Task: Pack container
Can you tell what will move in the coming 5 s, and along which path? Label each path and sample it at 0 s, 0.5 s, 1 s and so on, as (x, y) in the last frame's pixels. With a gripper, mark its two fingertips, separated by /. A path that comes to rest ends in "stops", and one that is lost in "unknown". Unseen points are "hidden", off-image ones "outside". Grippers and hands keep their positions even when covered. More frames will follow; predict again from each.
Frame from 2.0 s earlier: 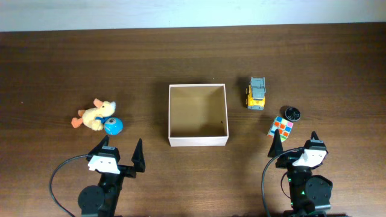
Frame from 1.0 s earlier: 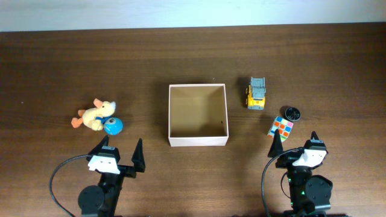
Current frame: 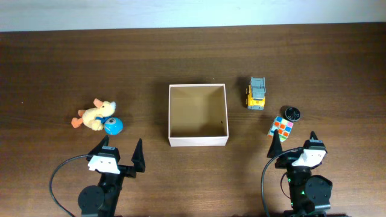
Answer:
robot's right gripper: (277, 131)/(308, 132) (284, 130)/(319, 130) (272, 109)/(306, 110) (265, 115)/(294, 126) (275, 112)/(302, 128) (274, 119)/(301, 131) (269, 127)/(296, 137) (271, 121)/(297, 131) (276, 123)/(292, 128) stops

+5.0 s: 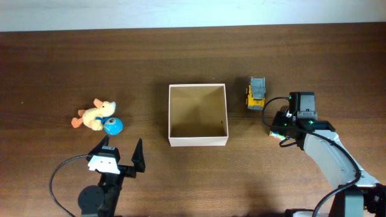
multicolored puzzle cube: (281, 128) (280, 129) (280, 129) (281, 119) (282, 109) (281, 92) (238, 96) (212, 99) (217, 93) hidden hidden
robot's right gripper: (276, 122)/(289, 127) (274, 122)/(291, 128) (272, 127)/(288, 132) (273, 127)/(287, 131) (273, 119)/(286, 123) (271, 89)/(286, 93) (216, 98)/(230, 94) (199, 102)/(214, 98) (207, 91)/(222, 88) (206, 95)/(221, 94) (206, 96)/(221, 95)

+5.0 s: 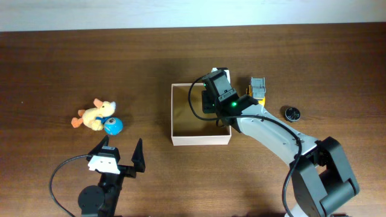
multicolored puzzle cube: hidden hidden hidden (213, 101) (213, 101) hidden hidden hidden (221, 102) stops
robot's right gripper: (206, 96)/(221, 95) (204, 96)/(221, 95) (189, 104)/(197, 101) (185, 103)/(192, 101) (191, 100)/(198, 97) (199, 98)/(207, 96) (191, 105)/(201, 100) (188, 87)/(201, 81) (250, 69)/(269, 69) (252, 83)/(272, 83) (253, 87)/(273, 90)

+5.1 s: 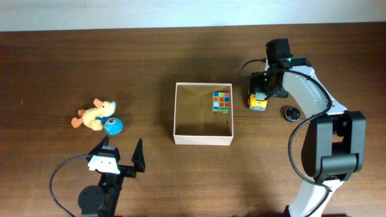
yellow and gray toy truck: (258, 95) (258, 95) (258, 95) (260, 95) (261, 92) (254, 85) (226, 80) (200, 87) (191, 92) (189, 99) (189, 102)
robot's right gripper: (253, 89)/(273, 91) (249, 92)/(268, 93) (251, 92)/(269, 93) (252, 96)/(266, 97) (253, 98)/(266, 99) (256, 82)/(271, 82) (221, 78)/(236, 75) (185, 91)/(200, 87) (182, 92)/(198, 92) (181, 99)/(196, 100) (180, 101)/(195, 101)

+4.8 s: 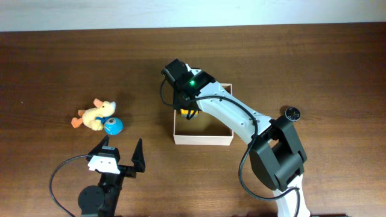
yellow and gray toy truck: (189, 102) (188, 101) (185, 106) (184, 109) stops
robot's right gripper: (181, 101)/(196, 102) (179, 100)/(194, 101) (179, 104)/(194, 104) (176, 104)/(196, 104) (176, 102)/(196, 100) (175, 95)/(195, 92) (188, 98)/(205, 95) (197, 104)/(213, 101) (196, 102)/(212, 101) (192, 101)/(208, 100) (191, 103)/(207, 100)

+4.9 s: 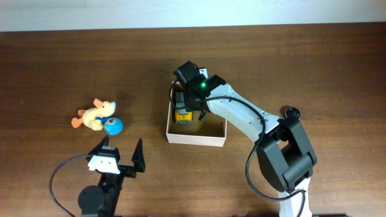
multicolored puzzle cube: hidden hidden (217, 104) (217, 104) (217, 104) hidden (220, 104) (222, 102) stops
open white cardboard box: (197, 114) (197, 114) (197, 114) (197, 114) (197, 114) (197, 114) (201, 113) (204, 113) stops
robot's right gripper: (191, 102)/(207, 100) (192, 104)/(207, 101) (193, 105)/(208, 101) (192, 101)/(202, 99) (188, 102)/(198, 100) (189, 104)/(200, 102) (197, 108)/(207, 106) (198, 101)/(208, 99) (202, 97)/(212, 95) (203, 97)/(213, 95) (196, 101)/(206, 98)

